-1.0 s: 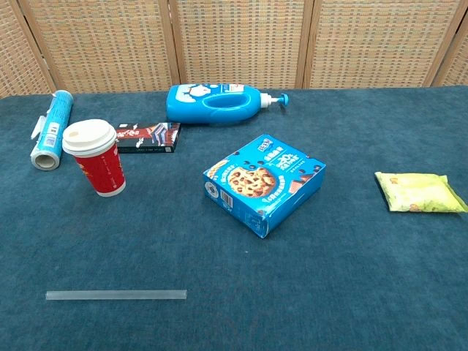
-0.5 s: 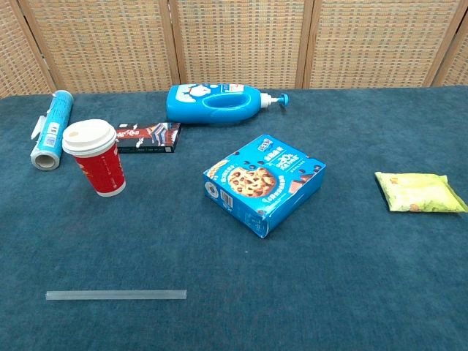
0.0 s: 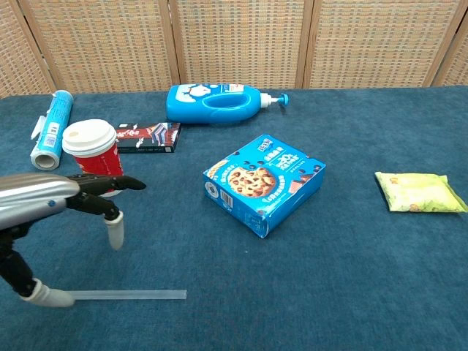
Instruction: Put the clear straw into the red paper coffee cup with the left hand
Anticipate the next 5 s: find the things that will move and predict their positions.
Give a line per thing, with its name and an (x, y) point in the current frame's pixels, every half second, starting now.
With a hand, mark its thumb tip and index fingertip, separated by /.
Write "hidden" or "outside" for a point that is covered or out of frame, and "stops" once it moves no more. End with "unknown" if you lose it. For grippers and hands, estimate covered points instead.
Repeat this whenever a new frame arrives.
clear plastic straw: (116, 295) (116, 295) (116, 295) (116, 295) (116, 295) (117, 290) (124, 270) (135, 241) (121, 124) (35, 39) (16, 55)
left robot hand: (72, 301)/(117, 247) (149, 301)/(171, 273) (159, 301)/(176, 276) (160, 306)/(175, 283) (168, 309)/(182, 287) (169, 301)/(176, 288) (170, 286)/(174, 273) (178, 247)/(180, 233) (148, 94)/(149, 85) outside outside

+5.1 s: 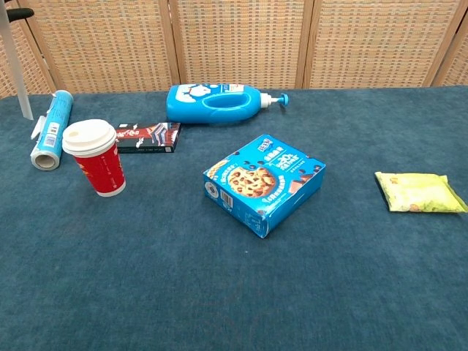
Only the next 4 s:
clear plastic straw: (12, 59) (43, 59) (52, 65) (57, 73) (61, 85) (66, 104) (72, 123) (73, 131) (73, 134)
left robot hand: outside (29, 1)/(30, 0) (39, 6)/(38, 3) (44, 16)/(43, 12) (50, 31)/(49, 26) (56, 54)/(55, 48) (55, 72)/(57, 50) (48, 72)/(56, 29) outside

